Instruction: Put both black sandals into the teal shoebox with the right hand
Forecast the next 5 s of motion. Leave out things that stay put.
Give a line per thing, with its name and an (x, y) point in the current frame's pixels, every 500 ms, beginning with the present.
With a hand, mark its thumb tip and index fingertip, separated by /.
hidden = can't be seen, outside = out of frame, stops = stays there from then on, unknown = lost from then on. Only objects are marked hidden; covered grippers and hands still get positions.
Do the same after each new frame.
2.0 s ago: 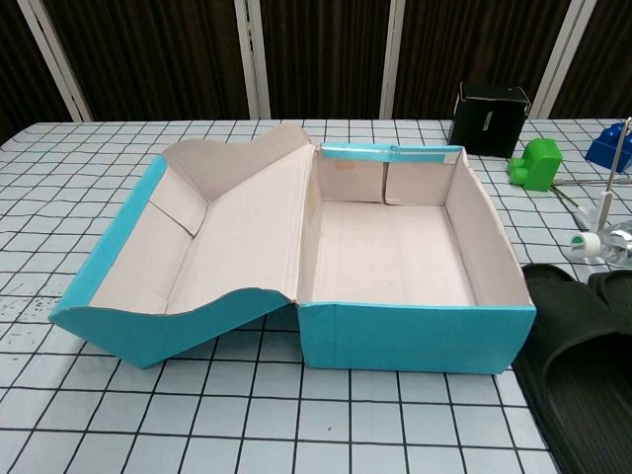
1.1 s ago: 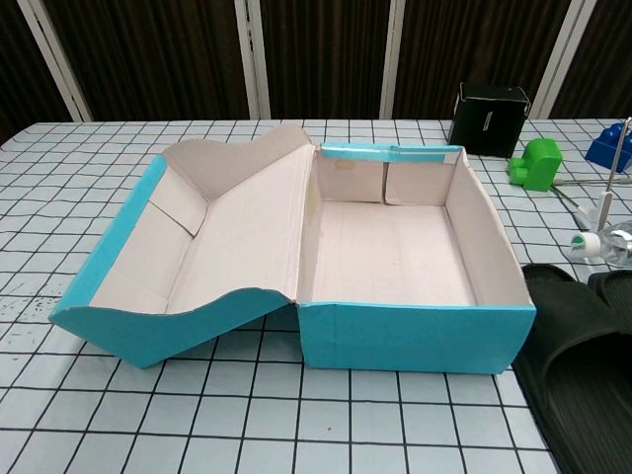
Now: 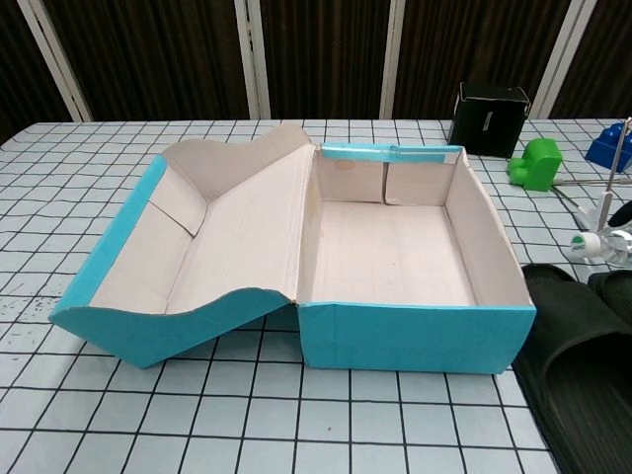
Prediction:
black sandal: (589, 375) (589, 375) (589, 375) (589, 375) (589, 375) (589, 375) (588, 374) (586, 368) (594, 354) (594, 310) (585, 246)
five-fingered robot hand: (630, 331)/(608, 223) (630, 347)/(557, 237) (610, 351)/(537, 243) (607, 348)/(532, 250) (598, 332)/(522, 245) (592, 343)/(519, 259) (592, 347)/(523, 271) (579, 327)/(529, 273) (595, 313)/(545, 256) (608, 265)/(559, 211) (603, 202)/(560, 150)

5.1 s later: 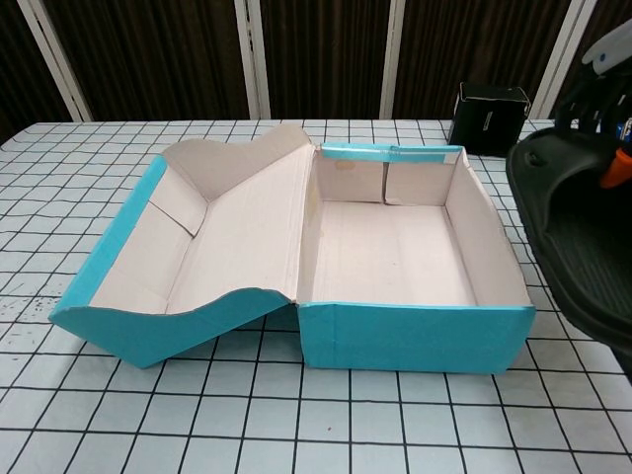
teal shoebox: (306, 252) (306, 252) (306, 252) (306, 252) (306, 252) (306, 253) (304, 258) (302, 264) (300, 269) (298, 279) (298, 284)
black sandal: (583, 229) (486, 163) (408, 99) (383, 123) (376, 166) (368, 198) (358, 217) (349, 231) (346, 248) (349, 265) (353, 275)
five-fingered robot hand: (602, 185)/(560, 134) (502, 122)/(493, 75) (436, 67)/(433, 15) (411, 97)/(415, 25) (398, 141)/(399, 67) (387, 177)/(386, 107) (375, 194)/(373, 126) (364, 206)/(360, 140) (362, 230)/(355, 164) (363, 247)/(355, 180) (366, 257)/(352, 189)

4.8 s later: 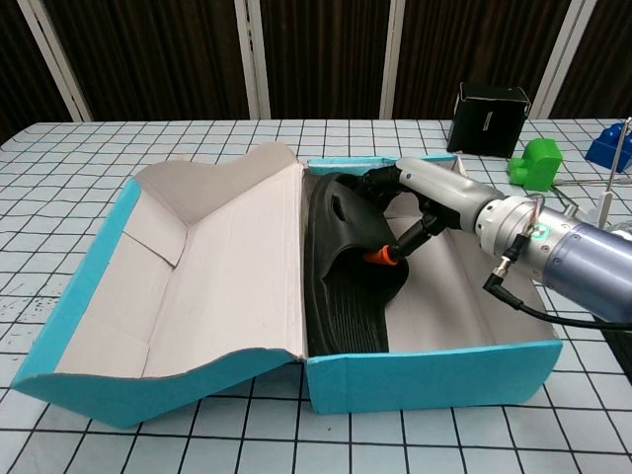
teal shoebox: (296, 286) (300, 281) (307, 264) (298, 259) (294, 248) (302, 241) stops
black sandal: (352, 276) (355, 274) (355, 257) (347, 252) (341, 243) (349, 237) stops
five-fingered robot hand: (363, 257)/(354, 191) (369, 258)/(349, 186) (368, 245)/(349, 175) (355, 240)/(337, 174) (352, 232)/(335, 167) (363, 233)/(348, 164) (369, 247)/(347, 164) (371, 243)/(347, 163) (375, 228)/(357, 163) (382, 161)/(369, 91) (575, 126)/(541, 51)

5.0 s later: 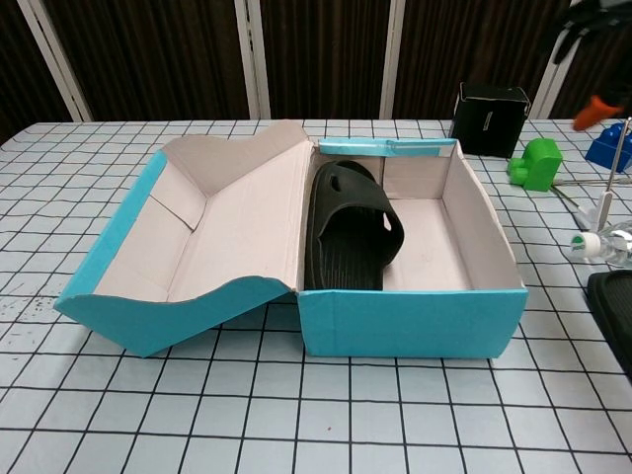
black sandal: (620, 321) (620, 321) (620, 321) (620, 321) (620, 321) (620, 321) (622, 322) (622, 323) (624, 323) (628, 322) (629, 296)
robot's right hand: (559, 81) outside outside outside outside outside outside outside outside outside outside

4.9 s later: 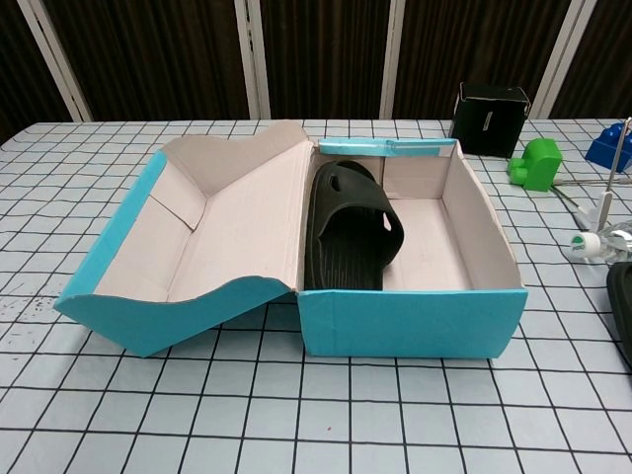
teal shoebox: (303, 242) (303, 242) (303, 242) (303, 242) (303, 242) (303, 242) (303, 242) (307, 237) (311, 234) (313, 234) (318, 232)
black sandal: (350, 238) (350, 238) (350, 238) (350, 238) (350, 238) (350, 238) (350, 238) (354, 233) (357, 230) (359, 230) (363, 228)
black sandal: (630, 312) (623, 232) (600, 156) (459, 138) (381, 152) (377, 173) (374, 177) (377, 183) (393, 196) (403, 210) (409, 218)
five-fingered robot hand: outside outside outside (478, 150)/(472, 66) (392, 156)/(397, 86) (387, 167)/(400, 111) (382, 163)/(400, 118) (383, 168)/(405, 128) (398, 186)/(419, 145) (409, 206)/(428, 164) (418, 234)/(437, 182)

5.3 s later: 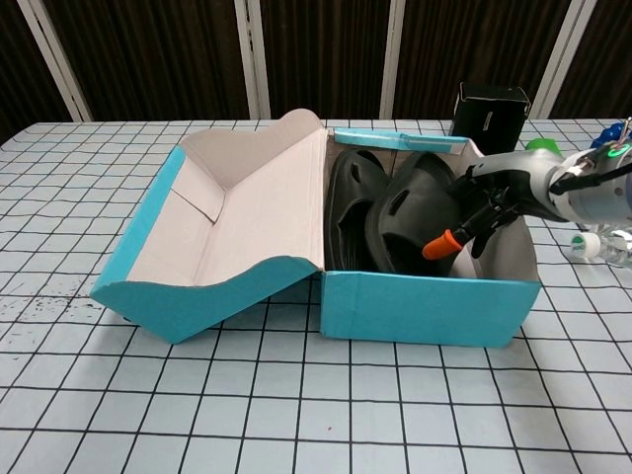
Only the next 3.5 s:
teal shoebox: (323, 230) (319, 236) (312, 244) (313, 247) (317, 248) stops
black sandal: (414, 220) (410, 223) (409, 218) (415, 219) (430, 227) (436, 226) stops
five-fingered robot hand: (424, 254)/(443, 193) (423, 261)/(438, 193) (423, 249)/(430, 174) (433, 244)/(432, 174) (452, 241)/(430, 172) (458, 207)/(433, 140) (520, 136)/(493, 103) outside

